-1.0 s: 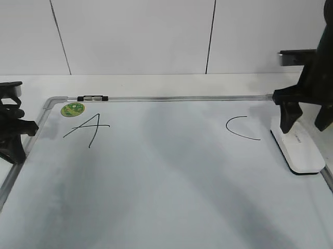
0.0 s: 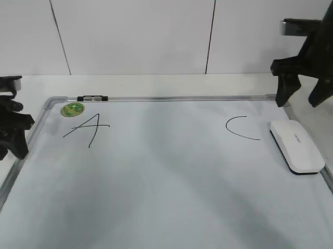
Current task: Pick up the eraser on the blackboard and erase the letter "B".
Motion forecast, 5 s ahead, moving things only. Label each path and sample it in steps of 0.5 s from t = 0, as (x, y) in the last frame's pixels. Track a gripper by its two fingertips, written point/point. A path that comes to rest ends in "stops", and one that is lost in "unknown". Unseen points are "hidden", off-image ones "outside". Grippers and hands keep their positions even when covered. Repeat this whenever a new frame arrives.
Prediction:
left gripper: (22, 159)/(1, 160) (7, 153)/(0, 154) outside outside outside outside outside outside outside outside outside
right gripper: (279, 107)/(314, 107) (287, 94)/(322, 95) outside outside outside outside outside outside outside outside outside

